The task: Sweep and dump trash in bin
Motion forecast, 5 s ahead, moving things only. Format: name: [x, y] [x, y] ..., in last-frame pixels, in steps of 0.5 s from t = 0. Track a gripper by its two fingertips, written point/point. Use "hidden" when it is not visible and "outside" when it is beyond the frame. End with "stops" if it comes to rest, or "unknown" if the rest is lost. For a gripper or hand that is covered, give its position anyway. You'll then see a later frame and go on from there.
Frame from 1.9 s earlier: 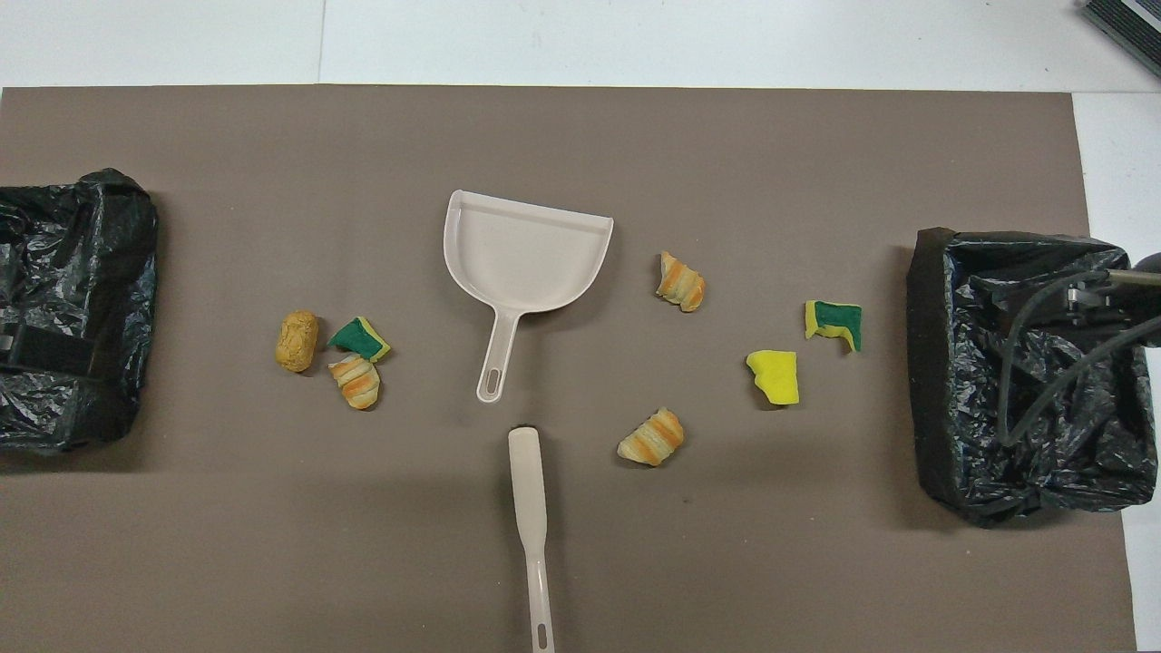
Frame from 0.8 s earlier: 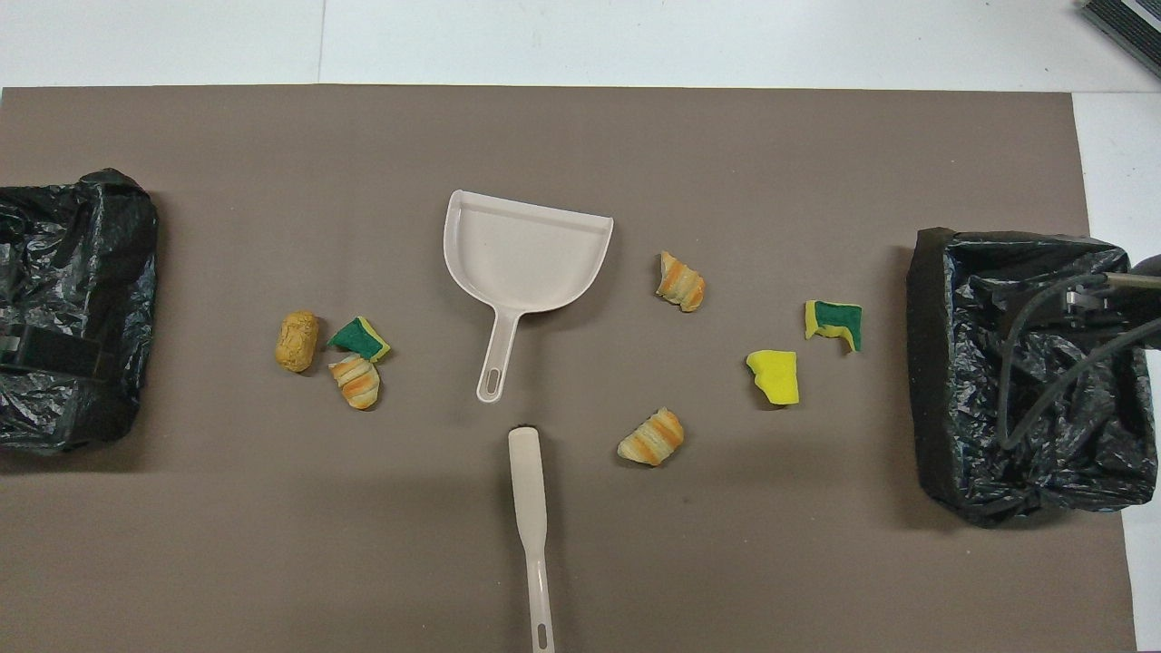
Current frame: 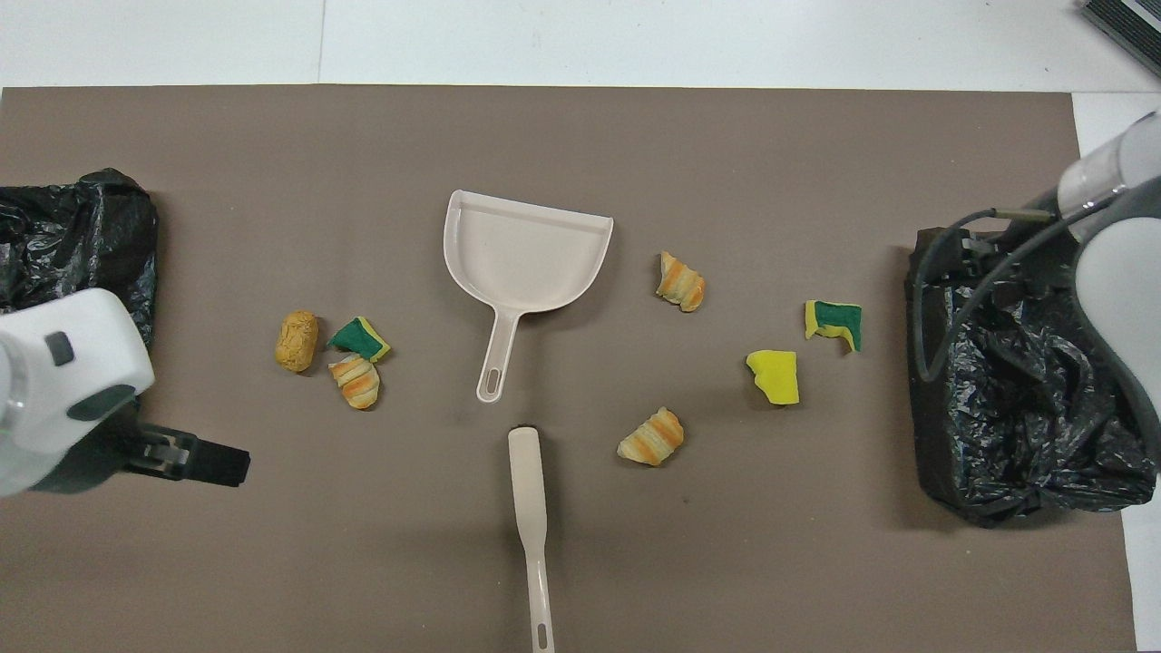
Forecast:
beige hand brush: [532, 531] [532, 531] [532, 531] [532, 531] [532, 531] [532, 535] [532, 545] [510, 553] [436, 544] [312, 504] [174, 435]
robot's left gripper: [241, 470]/[147, 452] [406, 526]/[323, 508] [520, 565]/[445, 554] [564, 583]/[495, 571] [563, 578]/[516, 571] [548, 577]/[529, 575] [543, 586]/[524, 584] [520, 613]/[501, 610] [438, 596]/[417, 594] [307, 547]/[287, 545] [169, 481]/[147, 479]
robot's right gripper: [986, 295]/[904, 288] [798, 285]/[721, 279] [648, 326]/[578, 308] [582, 350]/[516, 328] [556, 360]/[489, 338] [539, 382]/[475, 364] [531, 380]/[481, 366] [525, 371]/[494, 362] [534, 362]/[501, 352] [535, 357]/[502, 348] [540, 346]/[517, 341]

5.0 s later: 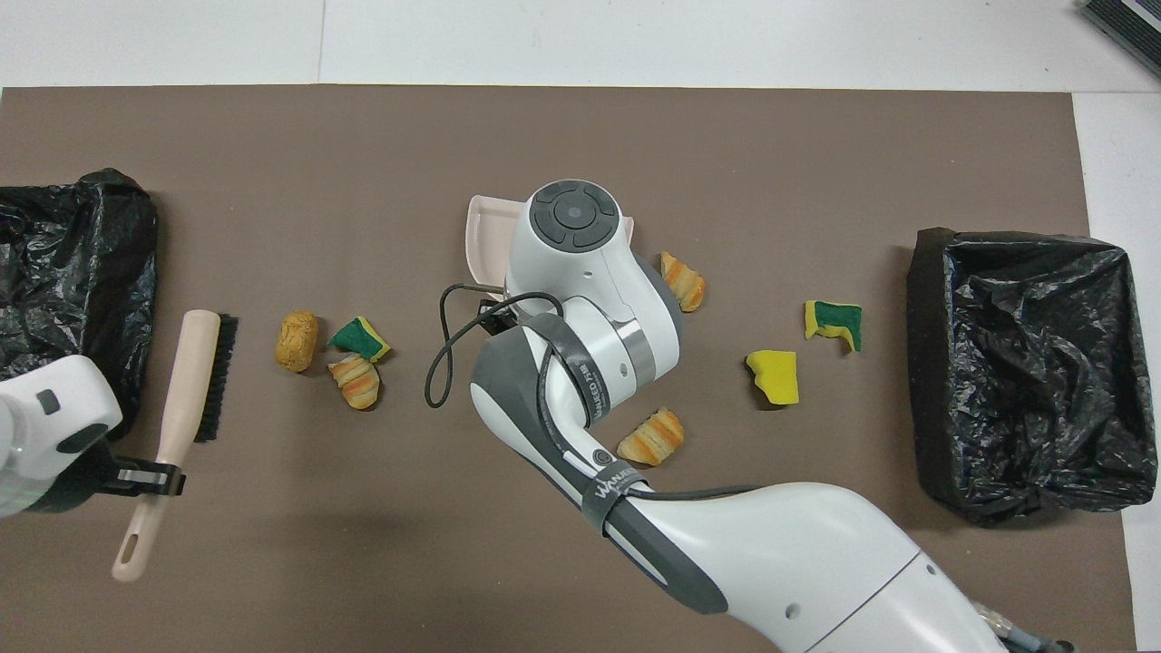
beige dustpan: [544, 272] [544, 268] [555, 277] [573, 305] [570, 326] [553, 340] [538, 347] [534, 344] [534, 346] [540, 361] [544, 376]
beige hand brush: [176, 435] [131, 414] [118, 404] [162, 406] [204, 403] [231, 400] [249, 404] [263, 418] [270, 421] [271, 421] [286, 422]
golden-brown nugget: [297, 341] [297, 341] [297, 341] [297, 341] [297, 341] [297, 341] [301, 342] [315, 346] [323, 348] [323, 348] [335, 348]
robot's left gripper: [176, 484]/[153, 482] [91, 446]/[68, 444] [114, 447]/[93, 446] [158, 452]/[136, 452] [205, 447]/[185, 447] [223, 440]/[204, 439] [252, 441]/[233, 440] [267, 460]/[249, 458] [272, 461]/[254, 460] [272, 461]/[254, 460] [283, 461]/[265, 460]
robot's right gripper: [540, 346]/[517, 341] [555, 335]/[531, 333] [598, 348]/[574, 353] [659, 342]/[644, 360] [662, 336]/[656, 359] [643, 336]/[639, 358] [630, 339]/[627, 362] [624, 333]/[622, 356] [618, 323]/[617, 346] [630, 343]/[630, 365] [628, 357]/[628, 380]

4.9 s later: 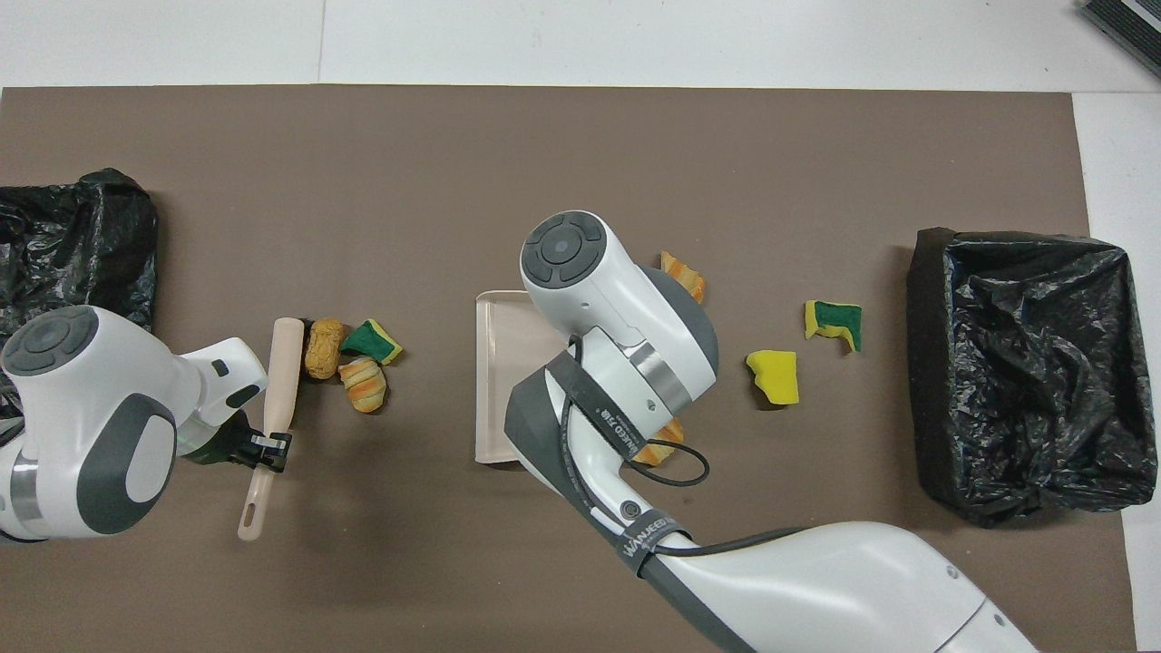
beige dustpan: [544, 375] [542, 378] [541, 379] [537, 371] [532, 361] [533, 348] [532, 341] [608, 302] [743, 268] [907, 281] [1046, 323]
beige hand brush: [274, 421] [342, 425] [410, 431] [452, 435] [489, 435] [473, 435] [375, 410] [321, 405] [413, 442] [519, 486] [547, 510]
golden-brown nugget: [325, 348] [380, 347] [433, 348] [462, 336] [488, 318] [495, 304] [498, 298] [576, 257] [711, 224] [869, 238] [1006, 278]
green and yellow sponge wedge: [372, 341] [428, 369] [480, 393] [509, 371] [534, 350] [542, 342] [545, 337] [625, 303] [760, 272] [922, 283] [1063, 322]
striped croissant piece: [363, 383] [403, 392] [446, 401] [481, 389] [511, 377] [512, 369] [514, 363] [591, 329] [723, 297] [881, 310] [1015, 349]
robot's left gripper: [276, 461]/[258, 460] [358, 461]/[340, 461] [430, 467]/[412, 471] [481, 475]/[464, 481] [512, 465]/[495, 471] [493, 471]/[474, 476] [394, 454]/[373, 458] [304, 439]/[284, 442] [415, 487]/[395, 488] [552, 529]/[532, 533] [567, 541]/[548, 545]
robot's right gripper: [631, 355]/[631, 377] [626, 358]/[626, 381] [626, 359]/[626, 382] [622, 355]/[622, 378] [619, 352]/[617, 374] [623, 346]/[620, 368] [625, 344]/[622, 366] [702, 311]/[699, 335] [854, 271]/[853, 296] [1026, 279]/[1026, 304] outside

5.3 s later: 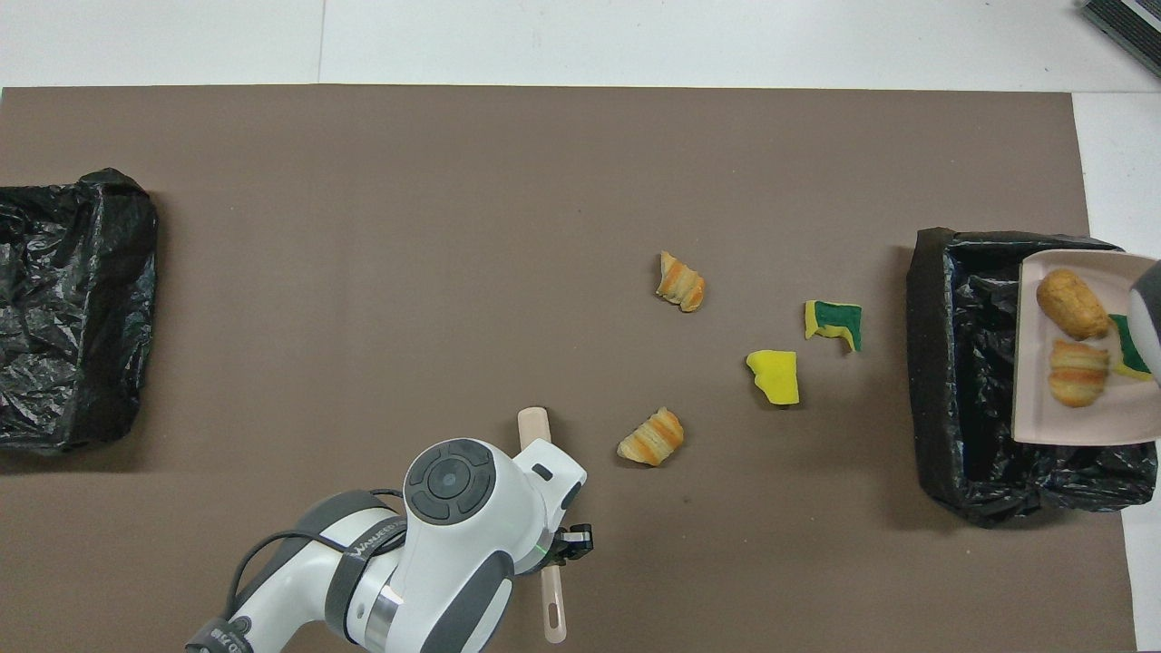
beige dustpan: [1110, 348] [1114, 377] [1159, 382] [1074, 361] [951, 323] [798, 296] [650, 270] [549, 266] [534, 253] [541, 278] [546, 289]
golden-brown nugget: [1072, 303] [977, 335] [976, 336] [976, 336] hidden hidden [976, 336] stops
green and yellow sponge wedge: [1130, 346] hidden [1021, 365] hidden hidden hidden [1021, 365] stops
striped croissant piece: [1078, 372] [986, 393] [975, 399] [974, 399] hidden hidden [974, 399] stops
robot's left gripper: [560, 554]/[541, 556] [546, 569]/[527, 570] [543, 570]/[514, 571] [559, 562]/[489, 567] [450, 459]/[373, 472] [304, 380]/[220, 382] [106, 338]/[7, 316] [44, 360]/outside [83, 355]/outside stops
robot's right gripper: outside outside outside outside [1093, 335]/[1088, 362] [897, 346]/[882, 367] [708, 355]/[686, 366] [576, 347]/[553, 350] [546, 340]/[523, 338] [556, 362]/[534, 361] [580, 364]/[537, 362]

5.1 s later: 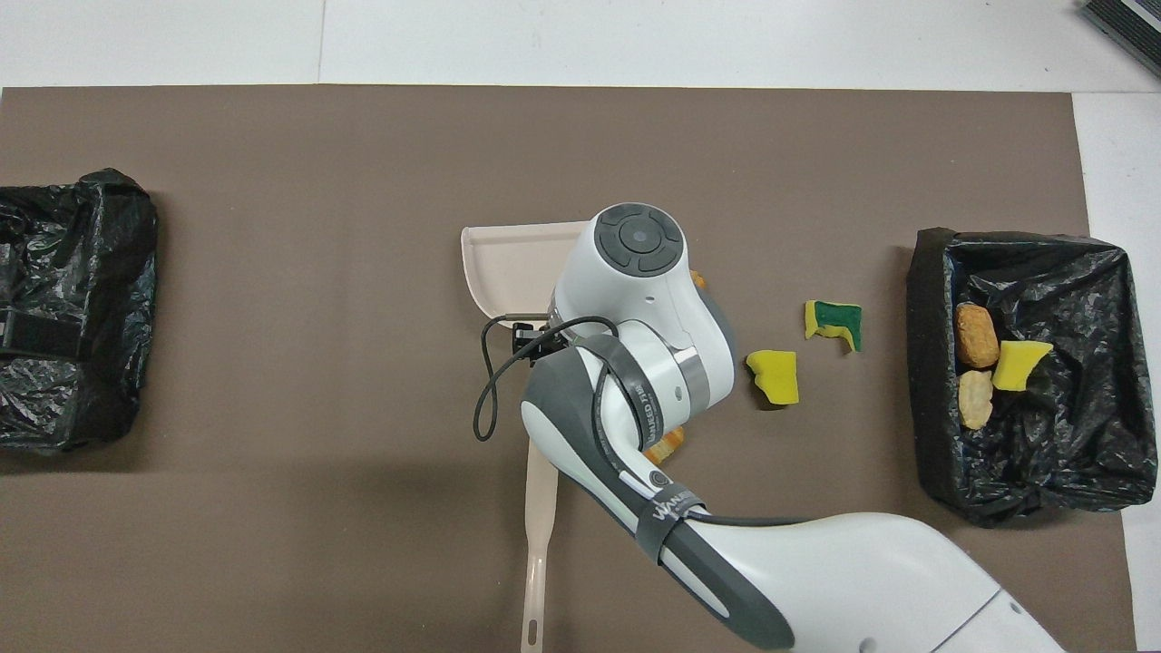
beige hand brush: [539, 531] [539, 531] [539, 531] [539, 531] [539, 531] [539, 531] [552, 525] [579, 516] [693, 488] [832, 405] [871, 369]
robot's left gripper: [77, 349]/outside [77, 349]/outside [77, 349]/outside [76, 349]/outside [76, 349]/outside [65, 347]/outside [105, 348]/[1, 343] [111, 350]/[7, 345] [246, 386]/[155, 369] [469, 372]/[392, 359] [566, 349]/[498, 350]
robot's right gripper: [586, 360]/[536, 358] [602, 402]/[525, 395] [581, 505]/[507, 500] [560, 566]/[499, 562] [558, 562]/[512, 558] [565, 572]/[518, 568] [554, 579]/[524, 576] [583, 563]/[563, 560] [704, 544]/[682, 542] [858, 445]/[836, 447] [910, 398]/[889, 401]

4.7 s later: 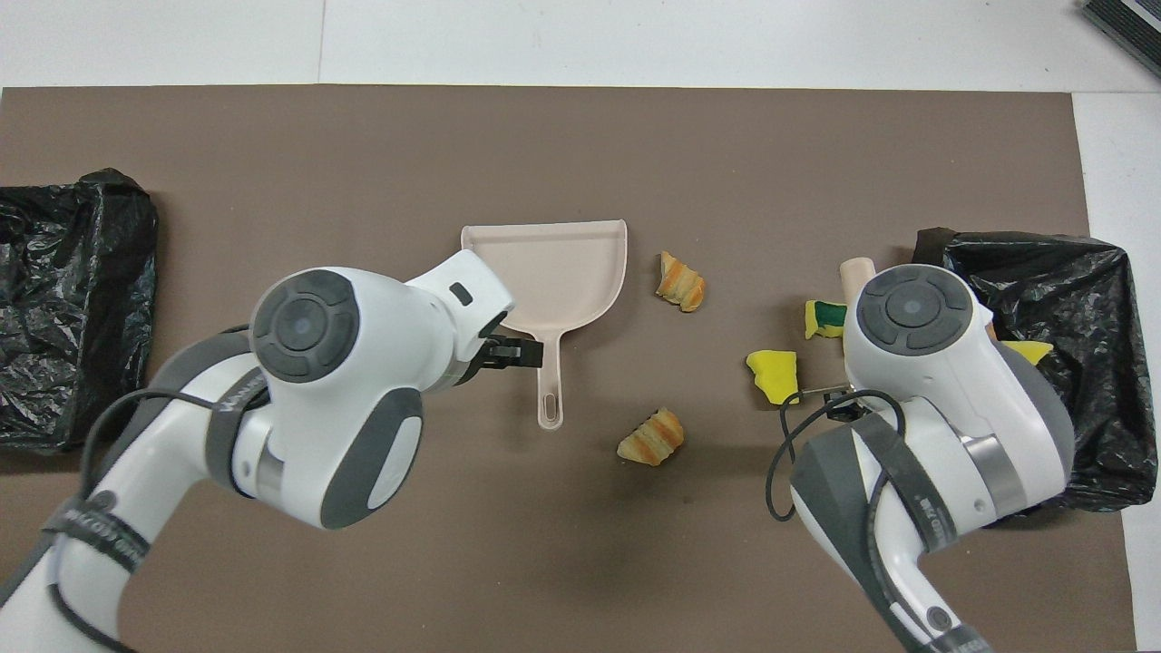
beige dustpan: [546, 290] [546, 290] [548, 290] [566, 287] [512, 291] [474, 325] [483, 389] [512, 427] stops
beige hand brush: [874, 374] [869, 367] [808, 382] [835, 375] [819, 388] [773, 401] [728, 396] [740, 359] [753, 313] [784, 267] [794, 257]
notched green and yellow sponge piece: [835, 323] [833, 323] [764, 335] [737, 334] [737, 334] [713, 337] [683, 333] [694, 316] [718, 294] [731, 280] [731, 280]
yellow sponge piece: [775, 375] [775, 375] [762, 378] [747, 383] [747, 383] [718, 384] [674, 384] [662, 383] stops
robot's left gripper: [524, 352]/[452, 349] [583, 354]/[515, 353] [580, 364]/[519, 358] [562, 361]/[539, 359] [519, 351]/[496, 348] [412, 396]/[392, 383] [402, 440]/[388, 420] [426, 474]/[417, 451] stops
robot's right gripper: [899, 412]/[877, 415] [895, 397]/[875, 400] [820, 416]/[801, 420] [868, 410]/[847, 415] [862, 424]/[843, 429] [786, 434]/[767, 437] [721, 446]/[702, 447] [774, 396]/[754, 400] [763, 343]/[745, 349] [804, 303]/[786, 311] [828, 278]/[812, 287]

